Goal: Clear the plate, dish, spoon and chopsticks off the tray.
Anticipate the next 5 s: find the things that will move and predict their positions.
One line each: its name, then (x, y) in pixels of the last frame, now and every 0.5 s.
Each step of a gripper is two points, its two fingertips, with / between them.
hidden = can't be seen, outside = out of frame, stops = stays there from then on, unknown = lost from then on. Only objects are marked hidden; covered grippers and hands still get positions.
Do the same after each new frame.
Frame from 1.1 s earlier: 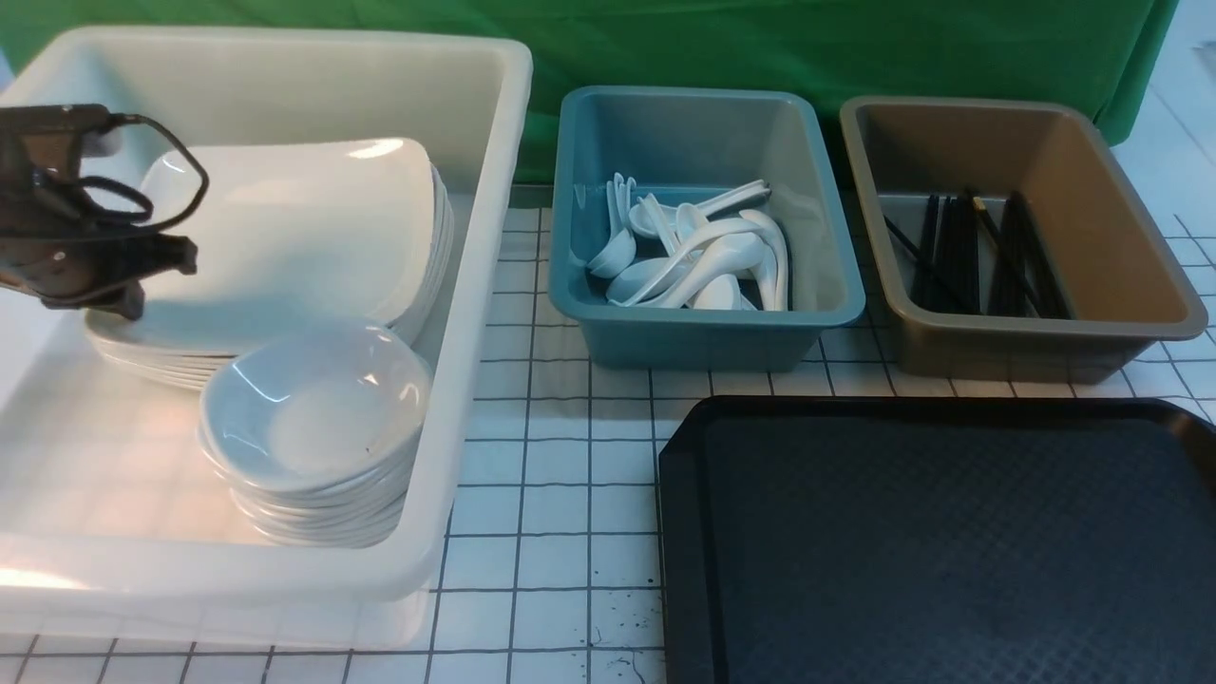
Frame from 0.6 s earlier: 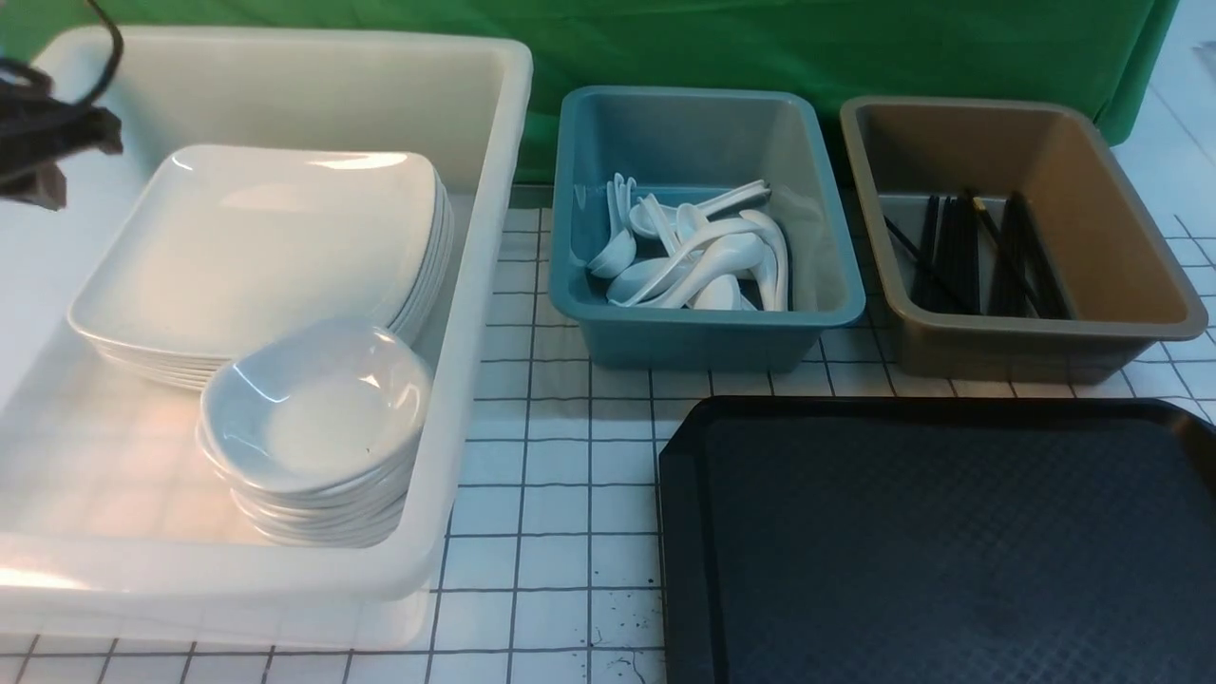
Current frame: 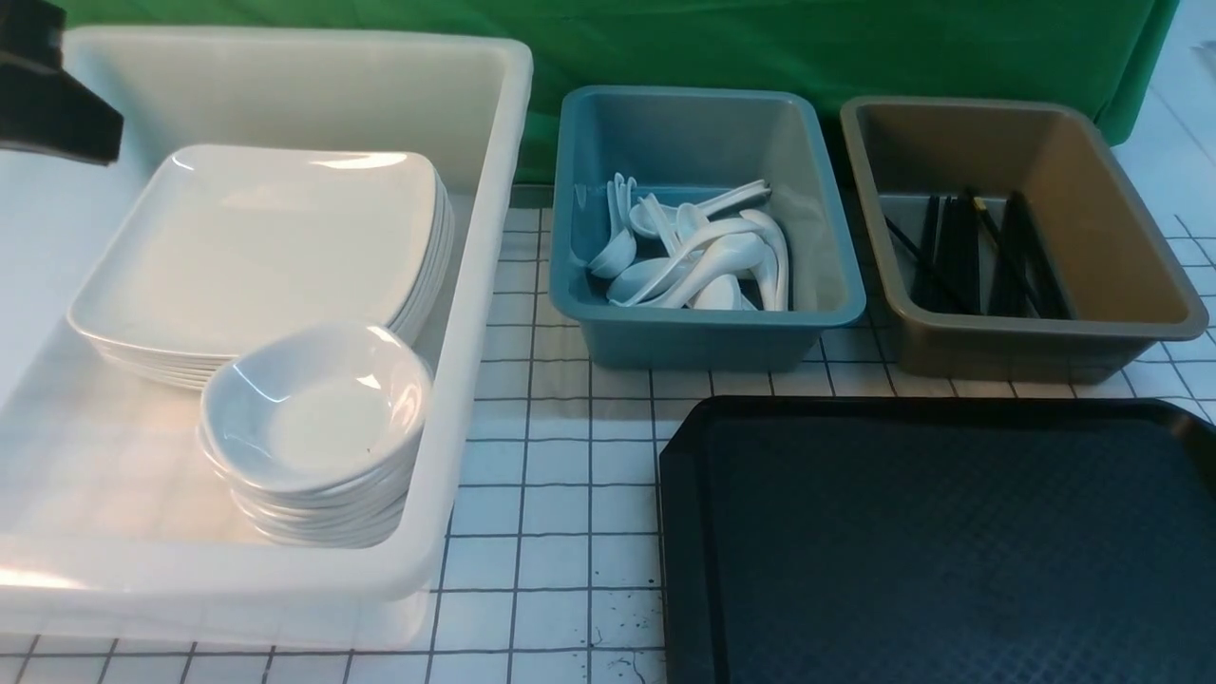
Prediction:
robot's left gripper: (106, 129)/(107, 128) (128, 103)/(129, 103) (166, 115)/(167, 115) (163, 118)/(165, 117) (321, 169)/(322, 169) (409, 312)/(410, 313) (219, 602)/(221, 604) (72, 600)/(73, 601) (94, 581)/(96, 582) (82, 572)/(85, 573) (32, 516)/(35, 517)

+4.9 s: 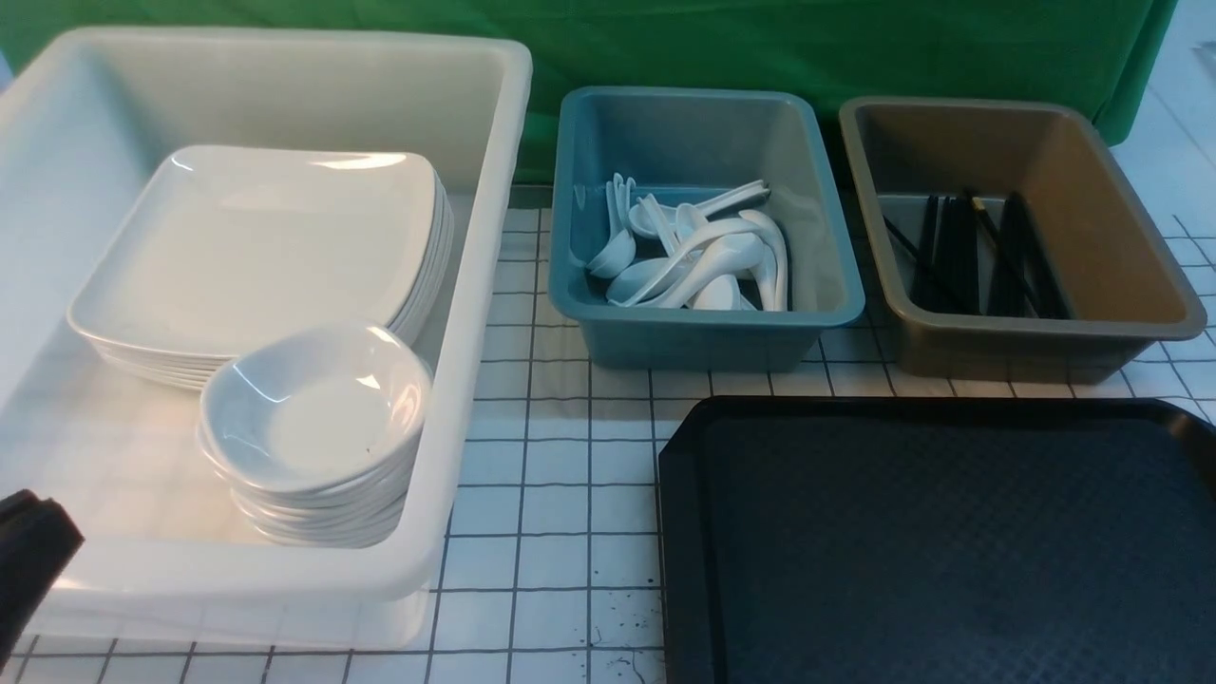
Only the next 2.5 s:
robot's left gripper: (50, 521)/(54, 523) (26, 573)/(29, 573) (16, 602)/(20, 602) stops

